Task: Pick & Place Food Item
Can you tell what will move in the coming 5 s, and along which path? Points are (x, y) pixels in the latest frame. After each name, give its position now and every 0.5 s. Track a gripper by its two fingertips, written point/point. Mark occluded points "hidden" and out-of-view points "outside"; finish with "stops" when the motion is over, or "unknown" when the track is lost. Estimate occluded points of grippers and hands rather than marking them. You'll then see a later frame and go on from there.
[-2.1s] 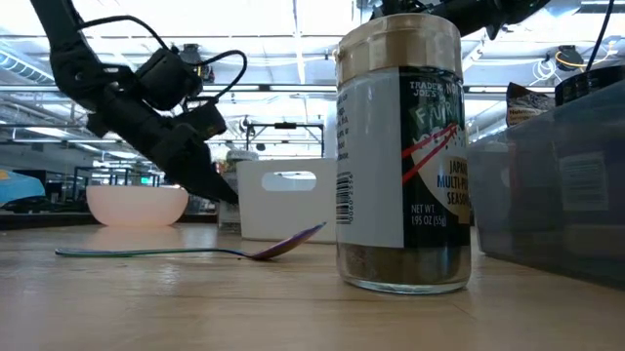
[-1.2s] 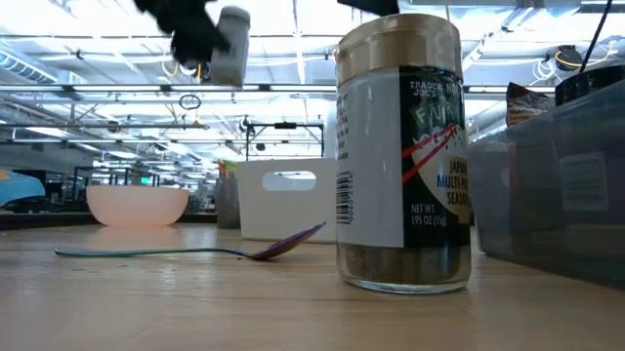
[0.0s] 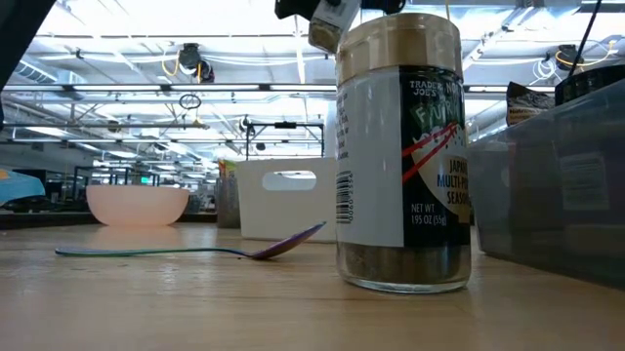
white-capped spice jar: (337, 8) (335, 5) (333, 5) (333, 8) (372, 7) (437, 2) hidden hidden hidden hidden (535, 0)
white plastic bin: (298, 200) (298, 200) (298, 200) (298, 200) (298, 200) (298, 200) (298, 200) (298, 200) (303, 200) (313, 200) (317, 200)
robot's left gripper: (326, 26)/(333, 4) (325, 23)/(331, 0) (323, 22)/outside (323, 23)/outside (324, 17)/outside outside outside (219, 103)/(223, 87) (218, 182)/(219, 181) (238, 184)/(242, 179) (248, 173)/(254, 159)
robot's right gripper: outside/(349, 9) outside outside outside outside outside outside outside outside outside outside

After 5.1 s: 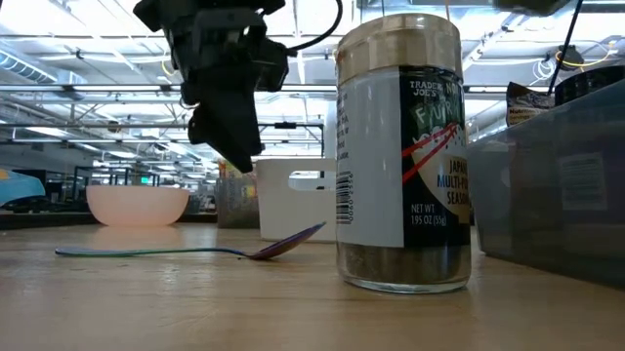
white-capped spice jar: (535, 0) (594, 0) (603, 27) (614, 49) (622, 72) (620, 98) (621, 111) (623, 120) (623, 130) stops
robot's left gripper: (248, 169)/(254, 153) (240, 161)/(246, 136) (234, 159)/(239, 132) (231, 159)/(236, 131) (231, 158)/(237, 131) (232, 158)/(237, 131) (233, 158)/(237, 130) (233, 158)/(237, 130) (229, 144)/(233, 110) outside outside
robot's right gripper: outside outside outside outside outside/(552, 3) outside/(550, 53) outside/(568, 82) outside/(552, 88) outside/(576, 23) outside outside

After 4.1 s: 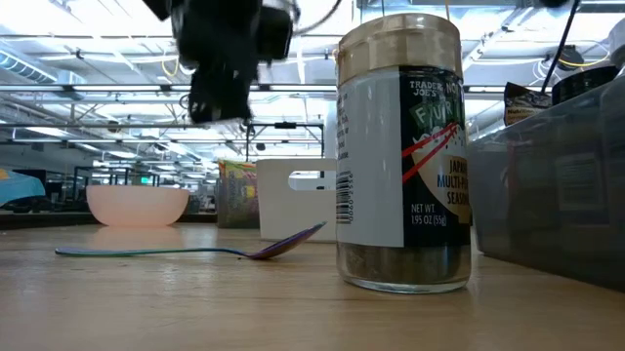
iridescent metal spoon: (193, 249) (193, 249) (193, 249) (193, 249) (193, 249) (193, 249) (193, 249) (191, 249) (192, 196) (195, 124) hidden
robot's left gripper: (241, 121)/(244, 84) outside outside (183, 30)/outside (203, 175)/(195, 156) (226, 198)/(217, 188) (204, 253)/(193, 254) (200, 258)/(195, 260) (192, 258)/(192, 258) (224, 84)/(224, 83) outside

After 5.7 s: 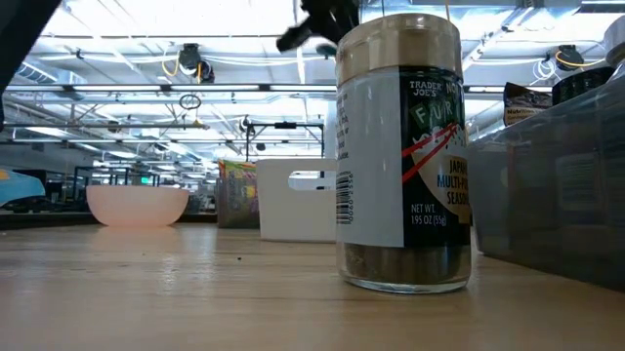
iridescent metal spoon: (366, 59) (350, 133) (339, 170) (338, 183) (337, 197) (337, 205) hidden hidden hidden hidden hidden
robot's left gripper: (361, 53)/(362, 52) (348, 130)/(348, 130) (334, 167)/(335, 167) (334, 199)/(334, 199) (339, 201)/(340, 201) (335, 202)/(336, 202) (333, 213)/(336, 213) (334, 214)/(343, 213) (340, 166)/(361, 156) outside outside

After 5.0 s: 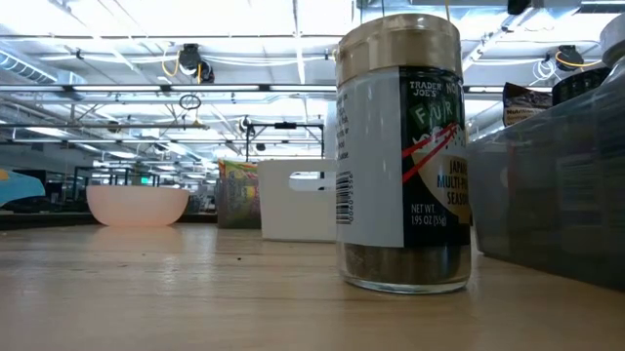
Maruchan ramen packet: (0, 198) (0, 198) (0, 198) (0, 198) (0, 198) (0, 199) (0, 178) (148, 115) (220, 0) (286, 4) (338, 7)
robot's left gripper: outside outside (26, 121)/outside (11, 155)/outside (37, 184)/(4, 153) (10, 209)/outside outside (167, 41)/(167, 40) outside outside outside

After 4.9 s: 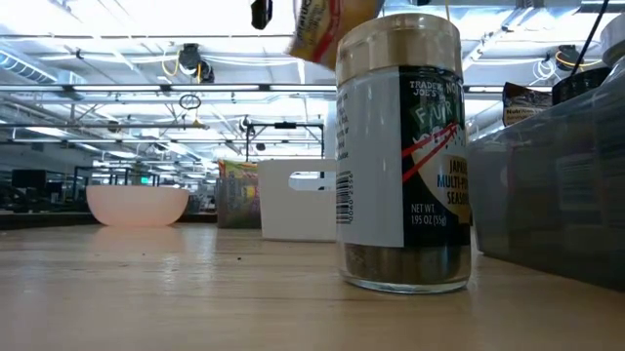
Maruchan ramen packet: (340, 8) (331, 4) (332, 4) (334, 5) (335, 4) (344, 2) (353, 11) (352, 31) (339, 27) (341, 29) (337, 26)
robot's left gripper: outside outside outside outside outside outside outside outside (330, 13)/outside (331, 10)/outside (333, 1)/(333, 0)
robot's right gripper: outside outside outside outside outside outside outside (352, 3)/(352, 3) (342, 2)/(342, 2) stops

